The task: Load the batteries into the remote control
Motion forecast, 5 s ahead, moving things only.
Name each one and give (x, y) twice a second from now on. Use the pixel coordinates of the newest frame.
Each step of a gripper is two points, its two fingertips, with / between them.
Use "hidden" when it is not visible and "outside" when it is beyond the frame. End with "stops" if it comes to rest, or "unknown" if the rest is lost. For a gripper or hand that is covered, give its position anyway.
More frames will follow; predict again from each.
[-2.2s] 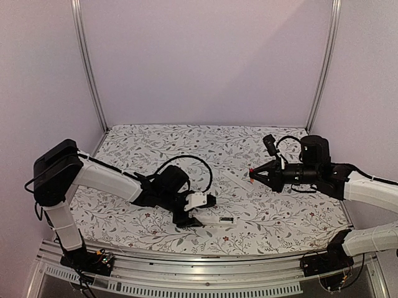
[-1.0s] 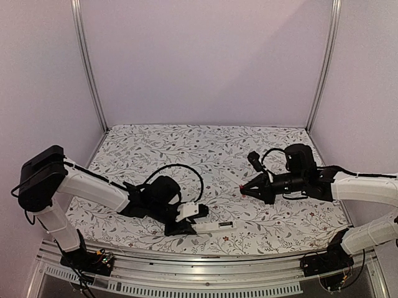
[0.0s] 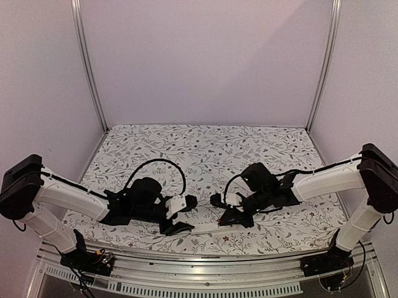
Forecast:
robot's left gripper: (190, 212)/(193, 228) (193, 212)/(195, 229) (193, 212)/(196, 229) (196, 209)/(199, 226) (210, 219)/(211, 226) (220, 221)/(221, 225) (218, 224)/(218, 227) (217, 224)/(218, 227) (220, 224)/(220, 226) (224, 224)/(224, 225) (224, 215)/(224, 217)
robot's right gripper: (221, 223)/(221, 222) (223, 226)/(223, 224) (224, 228)/(223, 224) (220, 223)/(220, 218) (232, 201)/(235, 199) (239, 218)/(240, 217) (237, 219)/(239, 218) (235, 222)/(236, 222) (236, 223)/(236, 223) (236, 224)/(236, 224) (235, 215)/(236, 215)

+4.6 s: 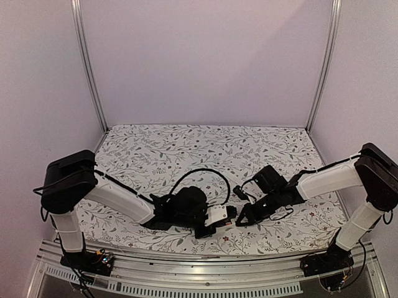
robot's left gripper: (224, 224)/(224, 225) (222, 209)/(223, 212) (192, 192)/(195, 197) (188, 191)/(191, 196) (185, 190)/(188, 195) (183, 189)/(186, 194) (171, 174)/(188, 193) (162, 169)/(183, 187) (160, 170)/(181, 186) (161, 173)/(181, 189) (162, 176)/(182, 192)
robot's right gripper: (236, 225)/(237, 224) (235, 215)/(235, 215) (219, 219)/(219, 219) (219, 221)/(219, 221) (218, 222)/(218, 222) (219, 224)/(219, 224) (220, 178)/(226, 175) (226, 170)/(233, 166) (221, 170)/(224, 168) stops

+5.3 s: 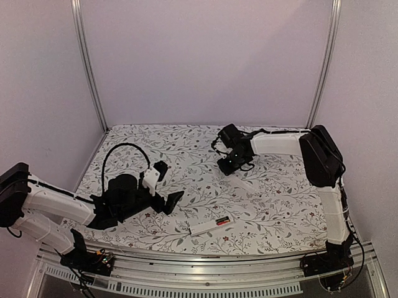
white battery cover: (242, 184) (240, 183) (240, 183) (240, 182) (239, 181) (237, 180) (231, 178) (226, 176) stops
robot's left gripper: (163, 176)/(183, 192) (164, 176)/(183, 192) (164, 176)/(184, 193) (165, 177)/(185, 194) (165, 177)/(185, 194) (170, 174)/(189, 189) (203, 164)/(223, 172) (187, 164)/(209, 169) (163, 164)/(187, 167) stops
robot's right gripper: (224, 170)/(227, 168) (227, 174)/(229, 173) (227, 174)/(229, 173) (227, 173)/(227, 173) (227, 172)/(227, 172) (227, 162)/(227, 162) (224, 144)/(224, 144) (219, 152)/(226, 149) (214, 163)/(219, 160) (215, 167)/(218, 165) (215, 166)/(217, 165)

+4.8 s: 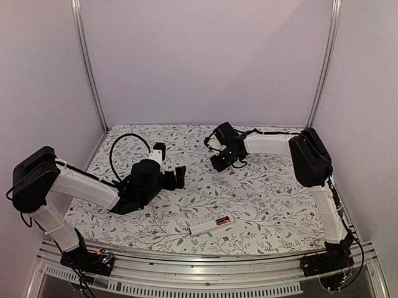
white battery cover: (226, 176) (226, 176) (226, 176) (226, 176) (226, 176) (227, 177) (228, 177) (231, 180) (238, 188) (245, 196) (254, 206)
robot's left gripper: (161, 165)/(184, 168) (161, 166)/(184, 168) (161, 166)/(184, 168) (161, 167)/(184, 169) (160, 168)/(183, 170) (161, 168)/(184, 170) (167, 169)/(190, 172) (167, 170)/(189, 173) (165, 172)/(188, 175) stops
robot's right gripper: (215, 166)/(217, 165) (215, 165)/(217, 164) (215, 165)/(216, 164) (214, 167)/(216, 166) (215, 167)/(215, 166) (216, 167)/(216, 167) (218, 166)/(218, 166) (210, 163)/(214, 160) (214, 165)/(216, 164) (230, 181)/(231, 180) (244, 193)/(245, 192)

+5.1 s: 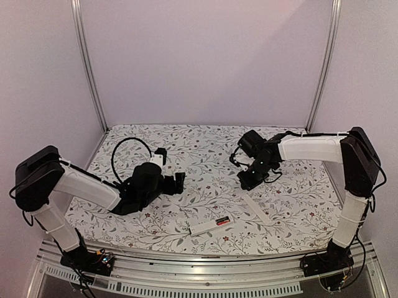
white battery cover: (256, 208) (256, 208) (256, 209) (256, 209) (256, 210) (256, 211) (256, 211) (257, 211) (257, 207) (255, 198) (251, 181)
robot's left gripper: (161, 171)/(184, 174) (160, 171)/(182, 174) (160, 171)/(182, 174) (160, 172)/(182, 174) (160, 172)/(182, 174) (160, 172)/(182, 174) (159, 172)/(182, 175) (159, 172)/(182, 175) (166, 170)/(188, 173) (208, 173)/(229, 179) (226, 166)/(244, 174)
robot's right gripper: (243, 188)/(245, 187) (242, 191)/(244, 189) (243, 193)/(245, 192) (244, 194)/(246, 193) (246, 195)/(248, 194) (246, 195)/(248, 194) (246, 196)/(247, 195) (246, 196)/(246, 196) (246, 191)/(246, 191) (245, 177)/(245, 177) (244, 156)/(244, 156)

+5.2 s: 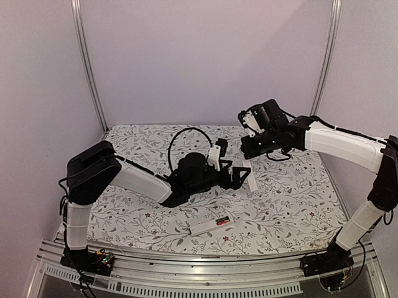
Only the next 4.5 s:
white battery cover: (249, 173) (247, 170) (239, 166) (234, 162) (232, 160) (234, 163) (237, 152) (241, 139) (240, 138) (236, 141)
robot's left gripper: (232, 163)/(250, 170) (239, 165)/(249, 168) (243, 163)/(243, 163) (231, 155)/(231, 155) (237, 166)/(237, 166) (238, 166)/(239, 169) (226, 141)/(255, 160) (230, 149)/(248, 158) (236, 151)/(243, 155) (230, 155)/(237, 160)
robot's right gripper: (242, 149)/(242, 149) (240, 145)/(240, 145) (235, 142)/(237, 141) (238, 138)/(242, 125) (235, 155)/(233, 144) (231, 155)/(231, 155) (237, 136)/(237, 136) (244, 125)/(244, 125) (243, 125)/(243, 125) (233, 134)/(243, 124)

